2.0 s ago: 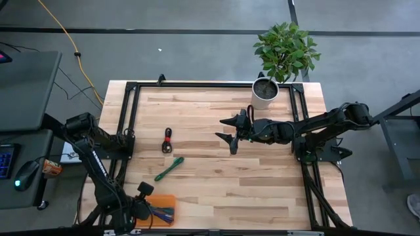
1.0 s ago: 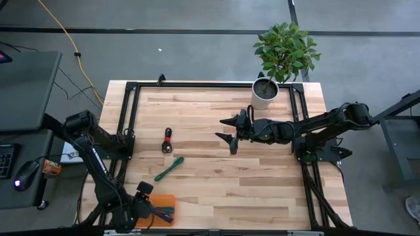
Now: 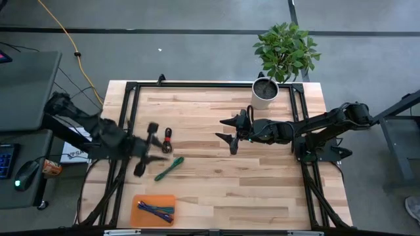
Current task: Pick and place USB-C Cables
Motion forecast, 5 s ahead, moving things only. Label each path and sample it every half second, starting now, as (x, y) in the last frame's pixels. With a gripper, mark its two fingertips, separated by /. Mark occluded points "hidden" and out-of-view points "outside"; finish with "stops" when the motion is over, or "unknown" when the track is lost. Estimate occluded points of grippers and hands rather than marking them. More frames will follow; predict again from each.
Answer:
robot's left gripper: (172, 153)/(170, 160) (167, 133)/(166, 139) (166, 132)/(166, 138) (172, 129)/(173, 136) (180, 138)/(180, 149) (170, 126)/(175, 133) (161, 131)/(168, 135) (163, 132)/(170, 136) (164, 134)/(171, 139) (165, 136)/(169, 139) (167, 138)/(168, 138)

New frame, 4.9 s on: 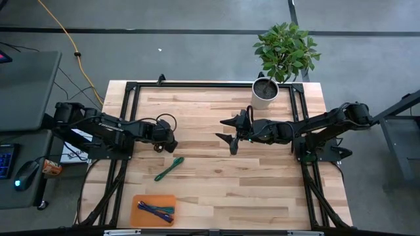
black cable with red strap: (164, 140) (175, 135) (169, 139) (164, 143) (163, 144) (163, 144) (163, 144) (163, 144) (164, 144) (164, 144) (164, 149)
robot's left gripper: (167, 138)/(168, 138) (181, 132)/(182, 133) (173, 140)/(173, 141) (168, 142)/(167, 143) stops
robot's right gripper: (216, 134)/(220, 123) (216, 134)/(220, 123) (216, 134)/(220, 123) (216, 134)/(220, 123) (216, 133)/(221, 122) (216, 139)/(219, 127) (218, 147)/(218, 146) (219, 144)/(219, 144) (221, 140)/(221, 140) (239, 136)/(239, 136) (238, 137)/(238, 137)

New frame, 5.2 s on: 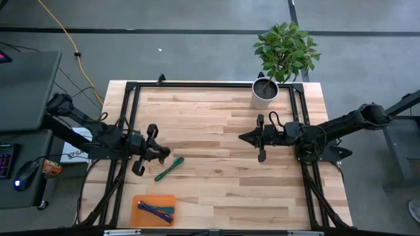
black cable with red strap: (164, 155) (163, 195) (157, 210) hidden hidden hidden hidden (154, 208) stops
robot's left gripper: (169, 154)/(169, 155) (165, 194)/(165, 195) (160, 215)/(160, 216) (161, 210)/(161, 211) (161, 209)/(160, 211) (162, 205)/(159, 214) (160, 203)/(156, 212) (169, 180)/(166, 191) (171, 145)/(172, 156) (175, 129)/(174, 139) (173, 126)/(172, 136)

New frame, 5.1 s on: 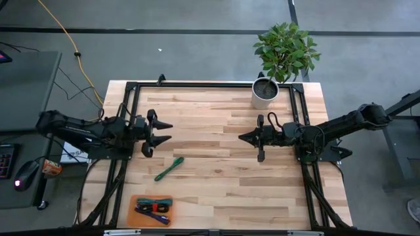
robot's left gripper: (173, 127)/(172, 136) (173, 133)/(171, 143) (173, 133)/(171, 143) (173, 133)/(171, 143) (173, 133)/(171, 143) (173, 133)/(171, 143) (173, 133)/(171, 143) (173, 134)/(171, 143) (181, 127)/(182, 137) (182, 137)/(183, 145) (177, 159)/(179, 166)
robot's right gripper: (238, 137)/(238, 137) (238, 137)/(238, 137) (238, 135)/(238, 135) (239, 134)/(239, 134) (257, 133)/(257, 133) (258, 140)/(258, 140) (266, 140)/(266, 140) stops

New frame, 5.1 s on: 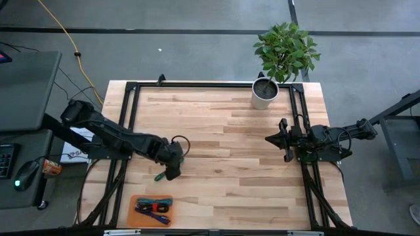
green bundled cable: (169, 169) (169, 169) (169, 169) (168, 168) (169, 159) (175, 143) (171, 136) (168, 137) (151, 160) (140, 185) (142, 200)
robot's left gripper: (175, 158)/(178, 166) (174, 157)/(177, 165) (172, 161)/(175, 168) (172, 163)/(172, 165) (176, 159)/(176, 159) (180, 139)/(180, 139) (175, 139)/(175, 139) (170, 135)/(170, 135) (157, 161)/(157, 161) (138, 178)/(138, 178) (140, 200)/(140, 200)

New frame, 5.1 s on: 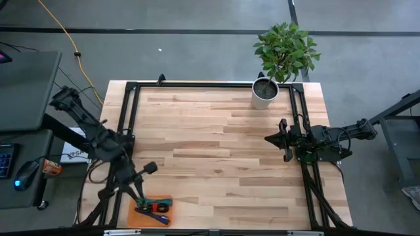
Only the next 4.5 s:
green bundled cable: (142, 203) (146, 206) (150, 206) stops
robot's left gripper: (142, 205)/(142, 205) (144, 208)/(144, 208) (152, 209)/(152, 209) (155, 210)/(155, 210) (156, 209)/(156, 209) (156, 207)/(156, 209) (157, 206)/(156, 210) (159, 202)/(156, 212) (157, 202)/(154, 212) (160, 192)/(156, 202)

